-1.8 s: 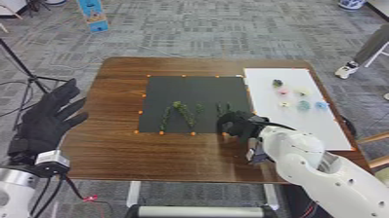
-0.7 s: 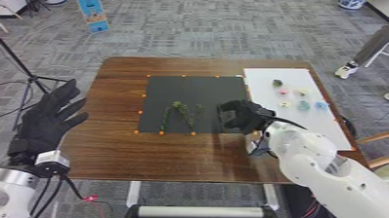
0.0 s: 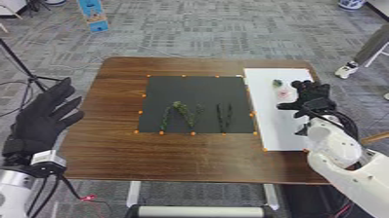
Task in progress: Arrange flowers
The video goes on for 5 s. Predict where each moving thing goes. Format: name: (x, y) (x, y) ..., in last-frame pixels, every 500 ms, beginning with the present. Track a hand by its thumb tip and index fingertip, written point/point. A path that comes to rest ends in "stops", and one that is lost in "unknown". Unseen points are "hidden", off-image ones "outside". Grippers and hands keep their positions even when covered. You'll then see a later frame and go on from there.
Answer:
left hand: (83, 113)/(81, 98) (83, 113)/(81, 97) (84, 112)/(81, 96) (84, 111)/(82, 95) (84, 111)/(82, 95) (80, 109)/(77, 93) (80, 106)/(76, 89) (84, 101)/(82, 85) (90, 96)/(89, 80) (96, 90)/(95, 75) (100, 88)/(99, 74)
right hand: (278, 107)/(292, 84) (280, 110)/(284, 94) (276, 110)/(278, 97) (277, 111)/(279, 99) (281, 110)/(281, 100) (257, 107)/(254, 97) (209, 90)/(204, 83) (185, 94)/(180, 86) (169, 102)/(163, 94) (152, 111)/(146, 102) (146, 112)/(140, 103)

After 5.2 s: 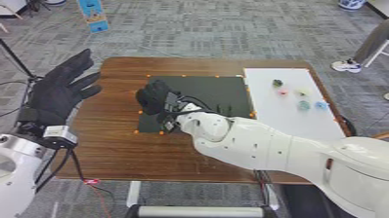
left hand: (101, 88)/(100, 74) (101, 87)/(100, 73) (100, 87)/(100, 73) (98, 88)/(98, 72) (94, 92)/(93, 75) (92, 97)/(90, 81) (85, 106)/(81, 90) (72, 118)/(64, 102) (73, 118)/(66, 102) (74, 117)/(68, 101) (75, 116)/(69, 100)
right hand: (145, 111)/(139, 102) (143, 111)/(137, 102) (143, 112)/(138, 102) (144, 112)/(135, 98) (178, 98)/(170, 79) (242, 95)/(243, 78) (289, 104)/(293, 88) (294, 114)/(300, 99) (294, 111)/(300, 98) (296, 110)/(300, 101) (296, 109)/(302, 97)

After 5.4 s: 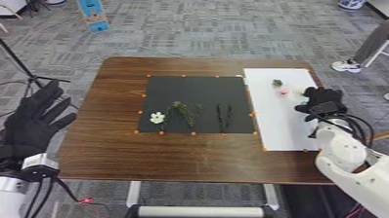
round teal flower: (303, 106) (303, 106) hidden hidden (207, 85) (194, 87) (181, 89) (168, 91) (160, 92) (160, 96) (162, 100)
left hand: (76, 116)/(70, 99) (76, 115)/(70, 99) (76, 115)/(70, 99) (77, 112)/(72, 95) (79, 109)/(74, 92) (89, 100)/(85, 83) (100, 90)/(96, 75) (110, 81)/(107, 66) (114, 79)/(111, 62) (117, 77)/(113, 59) (118, 76)/(114, 58)
right hand: (295, 108)/(304, 94) (292, 114)/(301, 102) (296, 110)/(298, 102) (253, 99)/(252, 90) (210, 88)/(205, 78) (197, 90)/(192, 80) (183, 92)/(178, 82) (170, 94)/(165, 84) (163, 95)/(156, 84) (161, 99)/(154, 88) (163, 102)/(156, 91)

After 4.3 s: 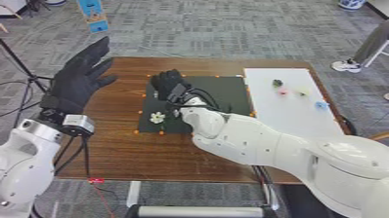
round teal flower: (159, 94) (161, 98) (163, 102) stops
left hand: (117, 77)/(113, 59) (118, 76)/(114, 58) (118, 76)/(115, 59) (119, 76)/(115, 59) (117, 77)/(114, 60) (112, 80)/(110, 64) (104, 94)/(100, 77) (99, 108)/(94, 91) (101, 109)/(95, 93) (98, 110)/(92, 93) (94, 109)/(89, 93)
right hand: (160, 97)/(153, 86) (162, 101)/(155, 90) (163, 105)/(156, 94) (164, 106)/(158, 94) (164, 104)/(159, 90) (166, 94)/(163, 78) (206, 81)/(209, 60) (278, 90)/(287, 69) (309, 109)/(319, 92) (317, 111)/(326, 95) (315, 109)/(321, 97)

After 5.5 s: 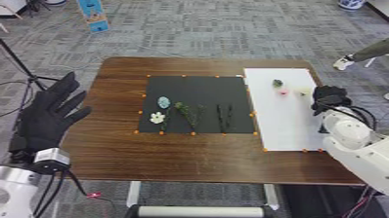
left hand: (91, 109)/(86, 92) (88, 116)/(81, 99) (86, 119)/(80, 102) (86, 115)/(80, 98) (87, 111)/(81, 94) (88, 107)/(82, 90) (90, 105)/(84, 88) (90, 105)/(84, 88) (89, 106)/(83, 88) (87, 108)/(82, 91) (87, 111)/(81, 94)
right hand: (313, 107)/(315, 99) (270, 93)/(269, 81) (215, 78)/(210, 67) (197, 87)/(192, 77) (179, 96)/(173, 86) (172, 100)/(166, 90) (172, 101)/(166, 91) (173, 101)/(167, 89) (174, 100)/(168, 85) (188, 74)/(184, 53) (256, 71)/(261, 42)

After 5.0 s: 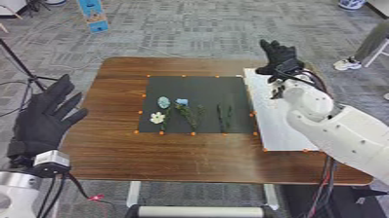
pink flower: hidden (283, 93) (283, 93) (283, 93) (278, 91) (245, 86) (213, 91) (191, 102) stops
right hand: (256, 71)/(261, 42) (278, 85)/(281, 70) (282, 96)/(285, 82) (281, 99)/(283, 88) (278, 95)/(278, 85) (249, 89)/(245, 79) (217, 93)/(212, 83) (196, 104)/(188, 94) stops

